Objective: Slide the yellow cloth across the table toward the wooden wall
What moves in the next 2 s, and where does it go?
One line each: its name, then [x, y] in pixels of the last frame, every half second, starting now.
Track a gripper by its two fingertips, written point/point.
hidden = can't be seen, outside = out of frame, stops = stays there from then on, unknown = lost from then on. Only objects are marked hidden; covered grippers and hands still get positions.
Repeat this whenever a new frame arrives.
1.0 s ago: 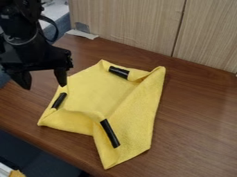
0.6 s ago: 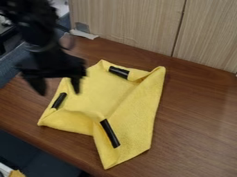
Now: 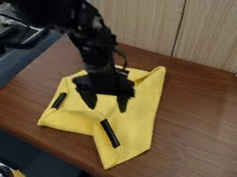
yellow cloth: [109, 107] [108, 105] [103, 96] [87, 81] [83, 77]
black robot gripper: [92, 109]/[123, 112] [97, 122]/[125, 126] [93, 110]/[121, 113] [75, 90]/[103, 91] [74, 84]/[102, 84]

